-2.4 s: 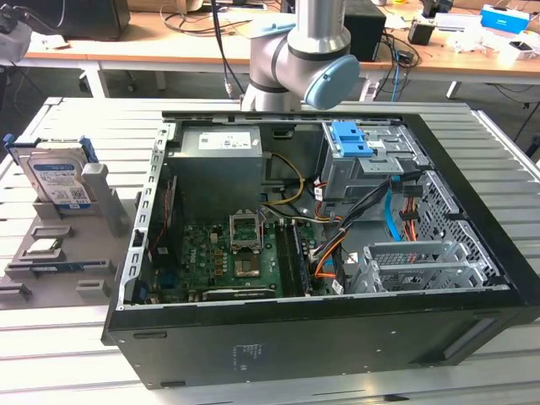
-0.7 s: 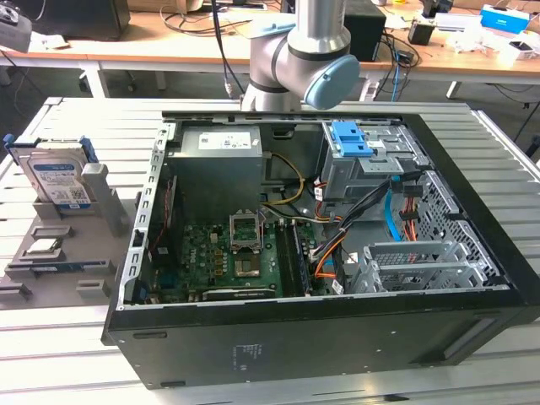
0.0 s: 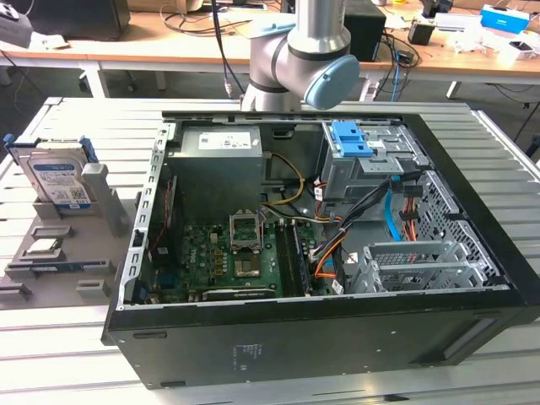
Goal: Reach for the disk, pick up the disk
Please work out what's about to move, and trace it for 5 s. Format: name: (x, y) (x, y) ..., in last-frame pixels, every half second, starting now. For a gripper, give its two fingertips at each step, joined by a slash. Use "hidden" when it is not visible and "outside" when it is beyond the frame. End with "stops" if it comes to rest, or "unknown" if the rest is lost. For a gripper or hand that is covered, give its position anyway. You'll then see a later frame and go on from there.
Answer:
gripper: outside outside outside outside outside outside outside outside (2, 130)/outside (5, 127)/outside (10, 122)/outside

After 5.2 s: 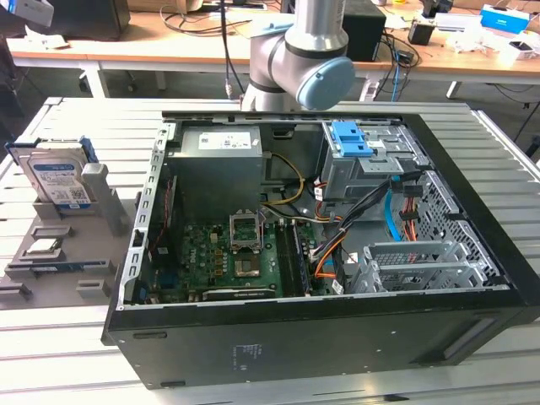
gripper: (11, 121)/outside (14, 118)/(3, 139) (18, 115)/(6, 136) (22, 112)/(12, 132) (27, 108)/(16, 127) (30, 105)/(20, 124) (33, 103)/(24, 121) (36, 100)/(27, 119) (39, 98)/(30, 116) (40, 97)/(32, 115) (38, 100)/(29, 118)

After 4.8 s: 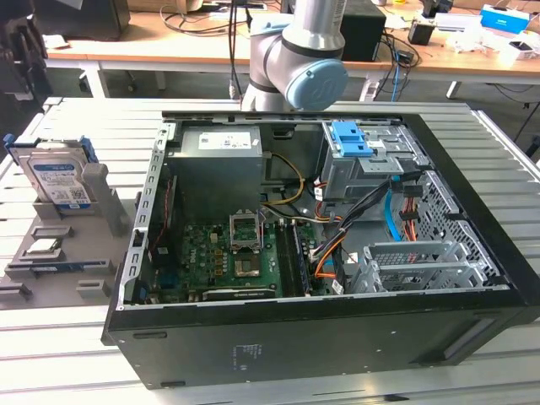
gripper: (40, 97)/(31, 115) (35, 104)/(25, 122) (29, 117)/(18, 137) (30, 130)/(19, 151) (34, 136)/(23, 156) (37, 140)/(25, 161) (41, 147)/(30, 167) (44, 153)/(34, 173) stops

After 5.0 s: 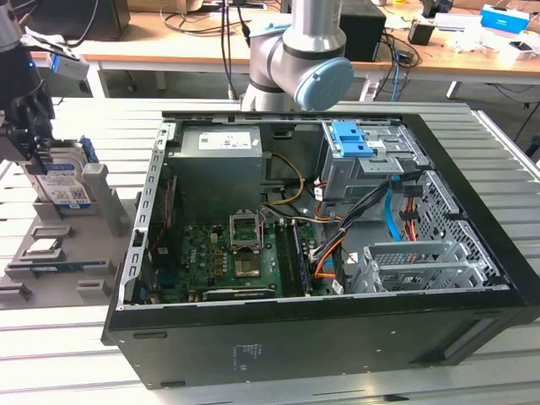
hard disk in blue caddy: (57, 174) (57, 174) (57, 174) (57, 174) (58, 173) (58, 172) (58, 172) (57, 171) (56, 168) (54, 162) (51, 156)
gripper: (47, 154)/(35, 175) (43, 155)/(31, 176) (42, 155)/(31, 176) (42, 158)/(32, 175) (41, 161)/(34, 173) (41, 161)/(34, 173) (41, 161)/(34, 173) (40, 160)/(34, 172) (38, 157)/(32, 168) (36, 154)/(30, 165) (31, 143)/(24, 154)

